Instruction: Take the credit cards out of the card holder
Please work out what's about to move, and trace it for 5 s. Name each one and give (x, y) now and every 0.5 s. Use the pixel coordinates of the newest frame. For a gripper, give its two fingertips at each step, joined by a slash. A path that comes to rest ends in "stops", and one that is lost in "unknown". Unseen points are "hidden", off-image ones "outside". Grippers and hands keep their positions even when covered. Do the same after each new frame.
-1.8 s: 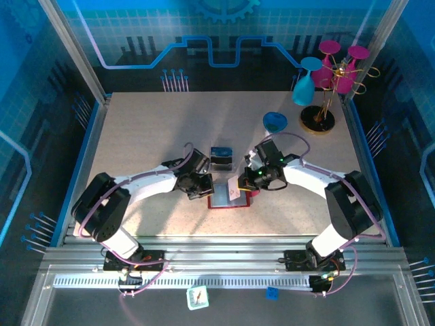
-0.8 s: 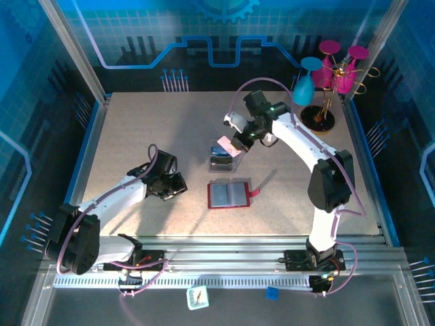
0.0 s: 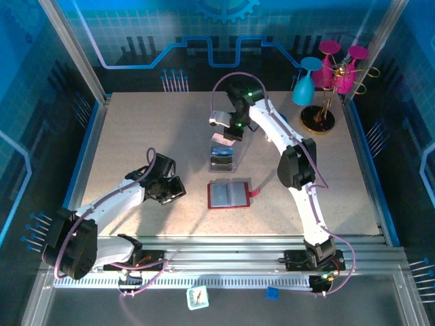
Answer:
robot's right gripper: (226, 138)/(226, 138) (225, 147)/(225, 144) (225, 138)/(226, 133) (222, 151)/(224, 141) (224, 151)/(227, 139) (226, 141)/(229, 129) (226, 137)/(230, 124) (226, 137)/(230, 125) (226, 143)/(229, 131) (226, 134)/(231, 122) (224, 133)/(229, 122)

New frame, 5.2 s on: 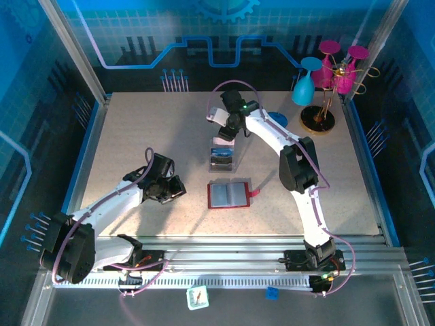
robot's left gripper: (182, 193)/(183, 192) (181, 194)/(183, 193) (186, 192)/(188, 191) (200, 195)/(202, 194) (209, 197)/(210, 197) (209, 198)/(210, 198) (209, 199)/(210, 198) (209, 199)/(209, 199) (209, 199)/(209, 199) (209, 199)/(209, 199) (212, 190)/(214, 189)
robot's right gripper: (224, 135)/(229, 124) (223, 137)/(228, 125) (227, 143)/(233, 133) (228, 161)/(235, 156) (225, 184)/(231, 184) (217, 197)/(224, 198) (217, 197)/(224, 198) (218, 197)/(226, 198) (220, 197)/(227, 198) stops

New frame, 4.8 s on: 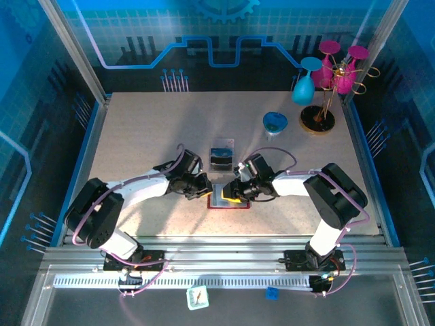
robot's left gripper: (210, 192)/(212, 191) (214, 193)/(218, 191) (216, 194)/(220, 192) (218, 193)/(221, 191) (220, 190)/(225, 187) (229, 187)/(235, 183) (234, 192)/(242, 188) (236, 196)/(247, 192) (236, 195)/(247, 190) (224, 191)/(235, 186) (212, 195)/(218, 191)
robot's right gripper: (223, 197)/(228, 199) (223, 196)/(228, 199) (223, 196)/(228, 199) (223, 193)/(228, 196) (233, 184)/(239, 187) (245, 180)/(250, 183) (249, 182)/(255, 185) (249, 183)/(255, 186) (249, 183)/(255, 186) (241, 185)/(247, 188) (232, 190)/(236, 192)

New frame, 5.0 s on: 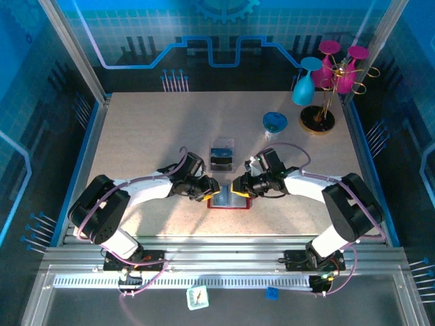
robot's left gripper: (212, 195)/(218, 191) (215, 193)/(217, 192) (215, 193)/(216, 193) (215, 194)/(216, 193) (215, 194)/(216, 193) (215, 192)/(216, 192) (215, 196)/(215, 196) stops
robot's right gripper: (232, 190)/(236, 192) (227, 193)/(230, 195) (224, 193)/(228, 194) (225, 194)/(228, 195) (227, 194)/(230, 195) (226, 191)/(230, 192) (229, 190)/(233, 191) (228, 192)/(232, 193) (228, 194)/(232, 195) stops

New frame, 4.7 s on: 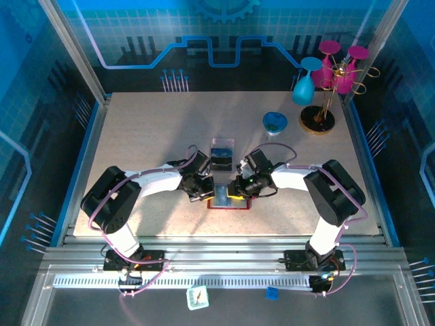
blue credit card: (222, 196) (223, 196) (225, 196) (228, 195) (233, 194) (236, 195) (236, 194) (234, 192) stops
robot's left gripper: (212, 197)/(212, 197) (212, 197)/(212, 197) (212, 197)/(212, 197) (212, 197)/(212, 197) (212, 197)/(212, 197) (212, 197)/(212, 197) (212, 197)/(212, 197) (221, 193)/(223, 192) (220, 198)/(221, 198) stops
robot's right gripper: (228, 195)/(232, 196) (227, 195)/(231, 196) (229, 195)/(230, 196) (233, 193)/(233, 193) (240, 194)/(240, 194) (243, 194)/(243, 194) (243, 193)/(243, 193) (239, 191)/(239, 191) (241, 192)/(241, 192) (241, 192)/(241, 192) (237, 193)/(238, 194)

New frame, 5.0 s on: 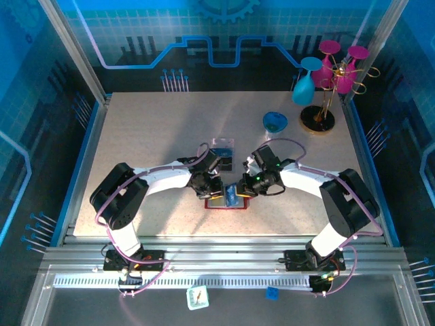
blue credit card: (232, 195) (232, 192) (233, 189) (233, 186) (241, 178) (238, 165) (228, 152) (224, 149) stops
robot's left gripper: (218, 196)/(221, 196) (218, 196)/(221, 195) (218, 193)/(221, 193) (208, 190)/(211, 189) (199, 193)/(203, 192) (192, 196)/(196, 194) (187, 196)/(191, 194) stops
robot's right gripper: (237, 193)/(238, 194) (235, 194)/(237, 194) (235, 194)/(236, 194) (238, 186)/(238, 186) (246, 177)/(246, 177) (243, 165)/(243, 165) (233, 151)/(233, 151) (226, 147)/(226, 147) (225, 154)/(225, 154) (225, 152)/(225, 148) (227, 146)/(228, 139)

